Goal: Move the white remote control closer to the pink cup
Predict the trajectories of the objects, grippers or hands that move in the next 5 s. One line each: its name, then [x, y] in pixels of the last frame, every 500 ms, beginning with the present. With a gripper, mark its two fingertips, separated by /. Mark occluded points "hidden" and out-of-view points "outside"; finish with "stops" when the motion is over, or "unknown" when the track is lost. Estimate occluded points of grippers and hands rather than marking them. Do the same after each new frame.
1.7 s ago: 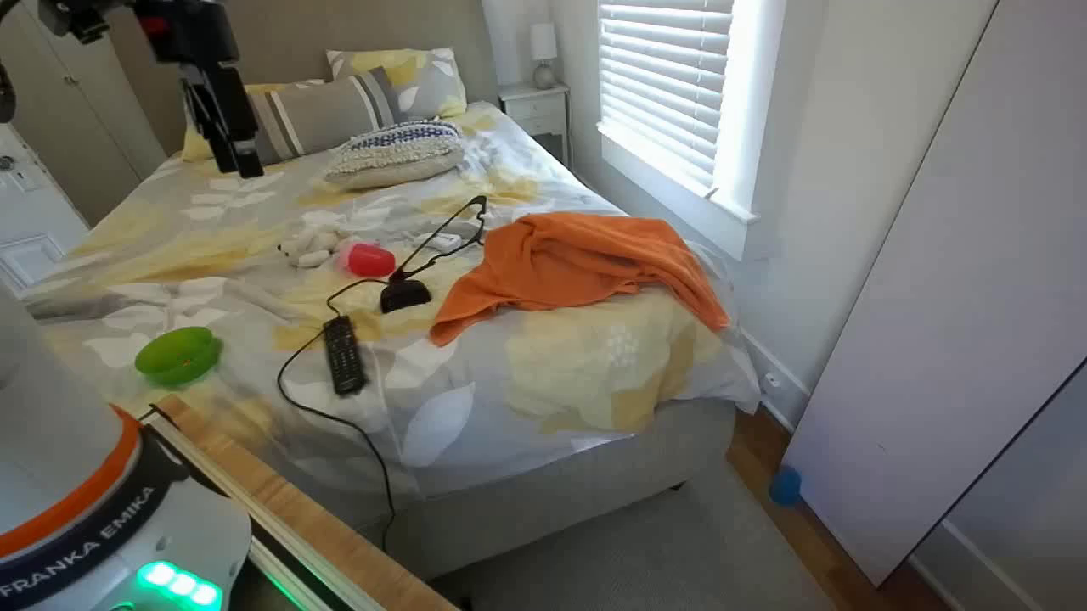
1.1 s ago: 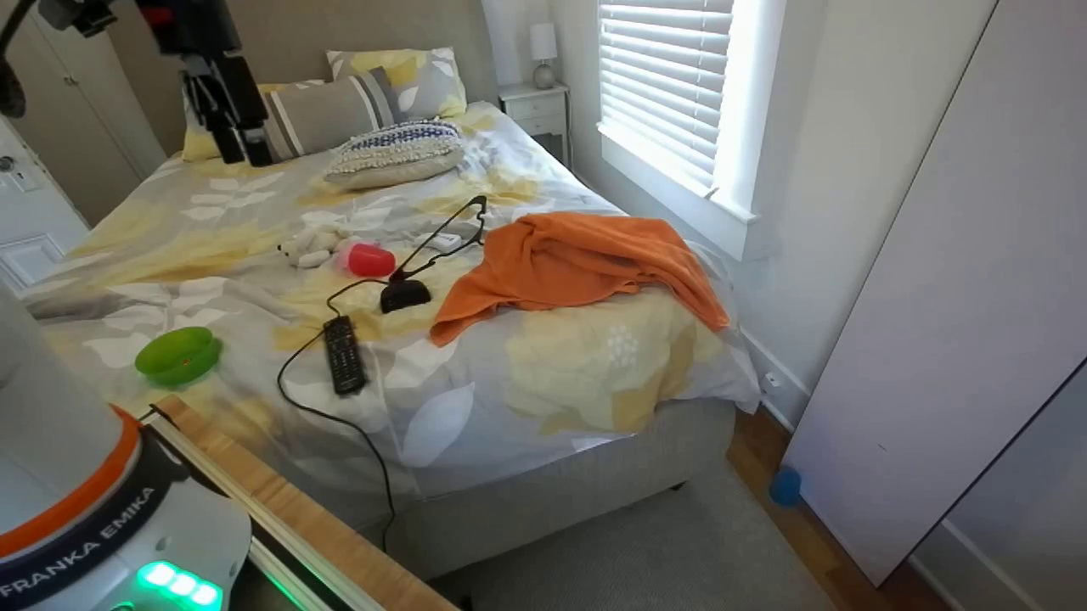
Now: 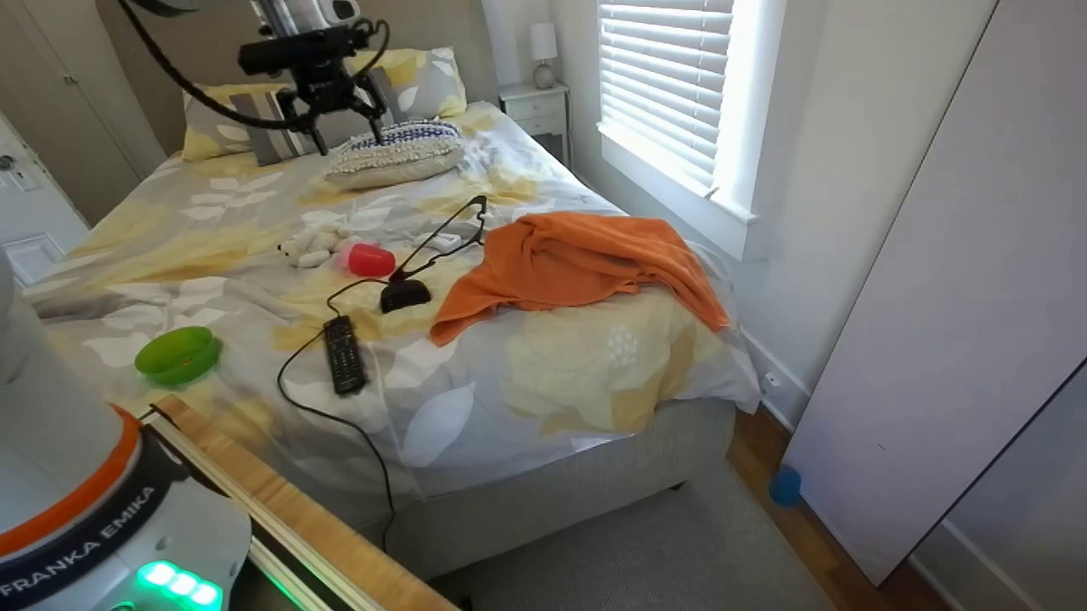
gripper: [380, 143]/[330, 155] [435, 163]/[392, 178] [440, 162]/[398, 178] [440, 161]/[399, 177] [421, 169]/[386, 187] [421, 192]/[393, 209] [438, 208]/[413, 225] [446, 221]/[422, 237] [452, 228]/[431, 246] stops

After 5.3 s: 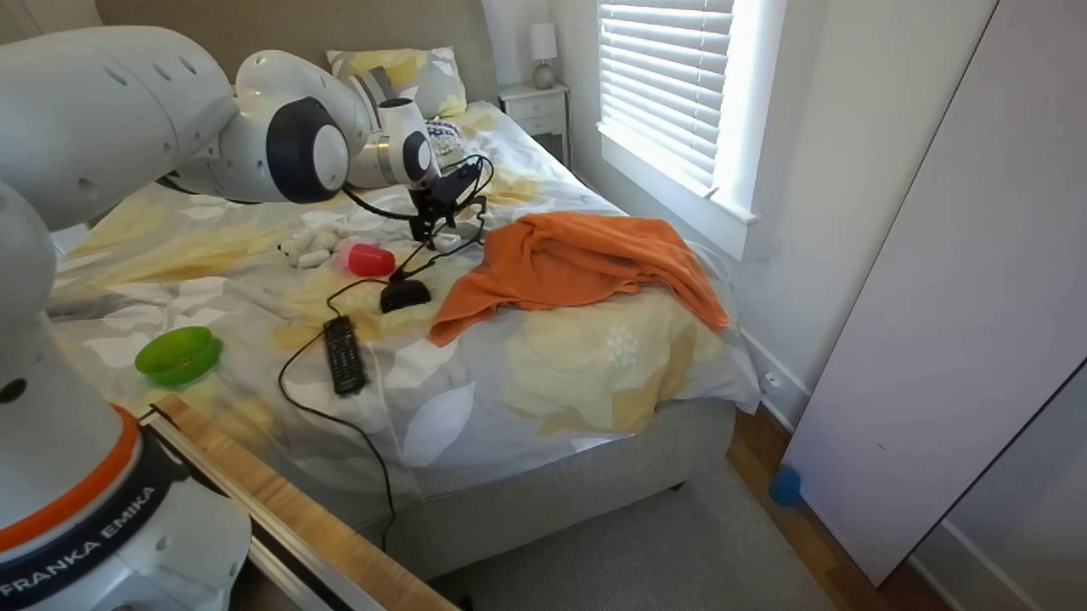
gripper: [452, 228]/[434, 249] [447, 232]/[434, 248] [443, 230]/[440, 234] [447, 219]/[447, 219] [452, 213]/[452, 213] [448, 217]/[448, 218] [457, 229]/[457, 229] [449, 224]/[449, 224] [447, 232]/[447, 232] stops

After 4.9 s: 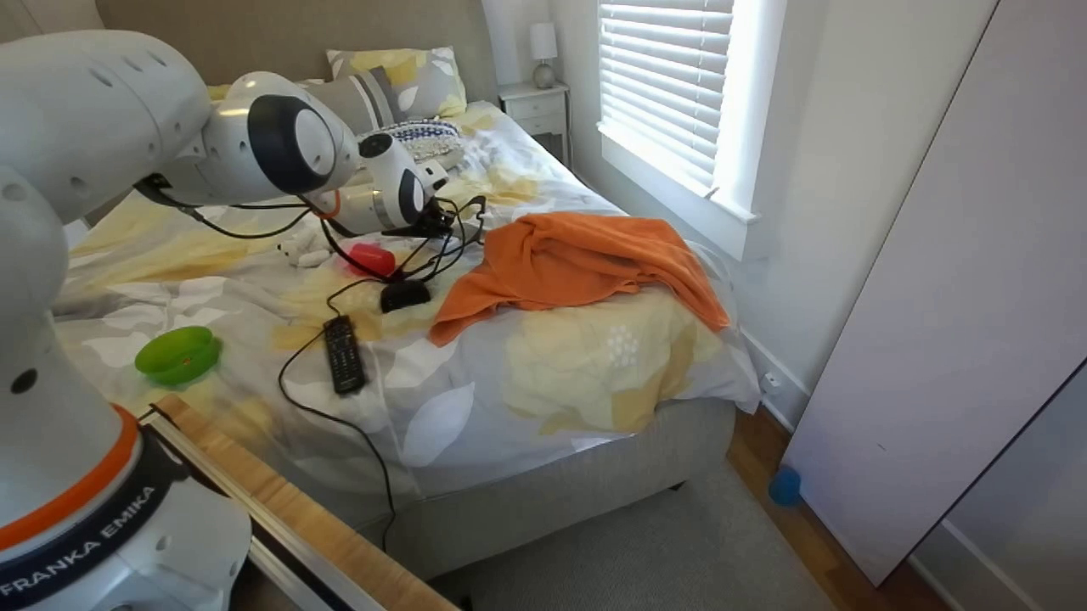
gripper: [443, 232]/[443, 232] [438, 239]/[438, 239] [437, 246]/[436, 246] [437, 252]/[436, 252] [438, 263]/[438, 263] [433, 243]/[433, 243] [427, 197]/[421, 196] [433, 169]/[401, 171] [421, 158]/[374, 166] [407, 156]/[358, 165] [408, 157]/[359, 166]

